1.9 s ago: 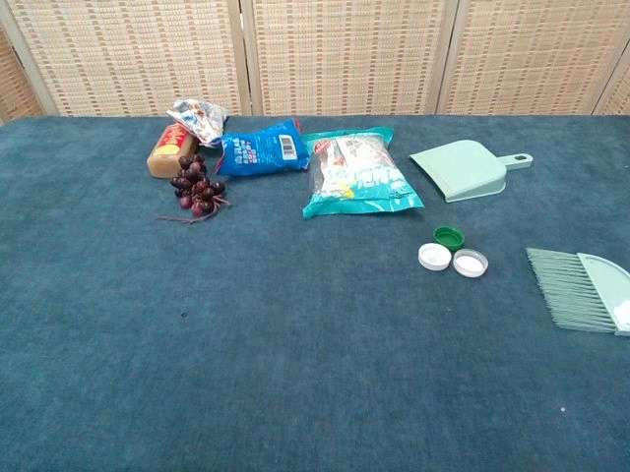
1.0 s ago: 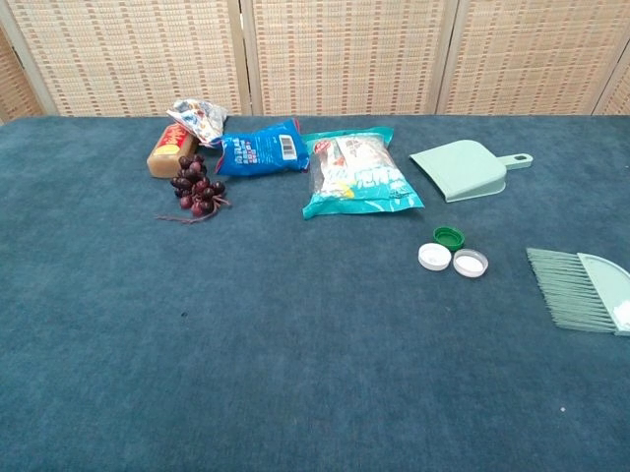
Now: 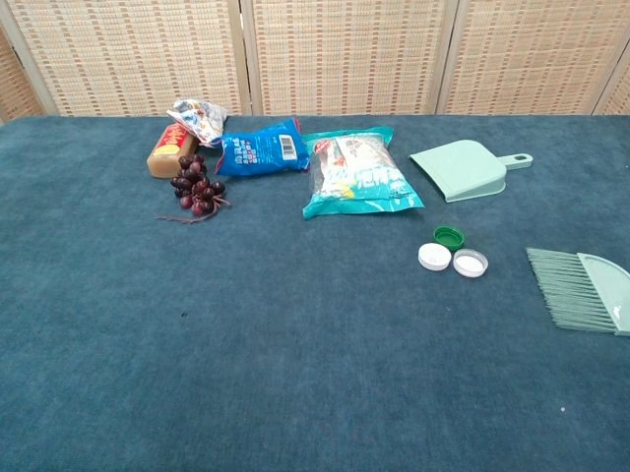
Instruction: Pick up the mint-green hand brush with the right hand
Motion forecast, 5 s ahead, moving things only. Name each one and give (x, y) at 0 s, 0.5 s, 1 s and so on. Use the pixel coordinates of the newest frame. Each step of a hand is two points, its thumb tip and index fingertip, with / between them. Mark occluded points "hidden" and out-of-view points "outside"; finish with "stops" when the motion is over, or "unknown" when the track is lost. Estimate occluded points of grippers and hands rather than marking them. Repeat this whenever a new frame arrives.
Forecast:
mint-green hand brush: (600, 293) (600, 293) (603, 296) (599, 287) (606, 241) (542, 190) (447, 197) (431, 228) (476, 232) (544, 225) hidden
green bottle cap: (449, 239) (449, 239) (449, 239) (449, 239) (449, 239) (449, 239) (449, 239) hidden hidden hidden (571, 207)
translucent bottle cap: (471, 263) (471, 263) (471, 263) (471, 263) (471, 263) (471, 263) (471, 263) (473, 263) (493, 265) (548, 265) hidden
right robot hand: outside outside outside outside outside (588, 44)/(582, 141) (470, 66)/(480, 146) (430, 108)/(448, 179) (473, 121)/(492, 187) (542, 118)/(563, 184) outside

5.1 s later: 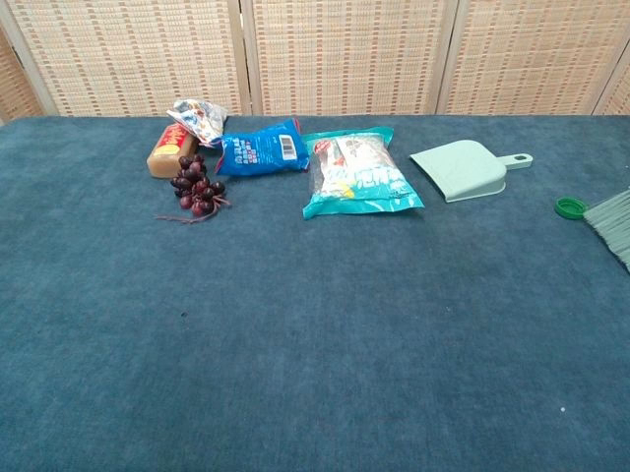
mint-green hand brush: hidden hidden (582, 179) (578, 188) hidden hidden (607, 210) hidden hidden (581, 245) (523, 295)
green bottle cap: (571, 207) (571, 207) hidden hidden hidden hidden hidden (628, 210) hidden hidden (628, 210)
right robot hand: outside outside (611, 68)/(619, 143) (597, 88)/(603, 152) outside outside (626, 88)/(628, 171) outside outside outside (567, 214)/(558, 265)

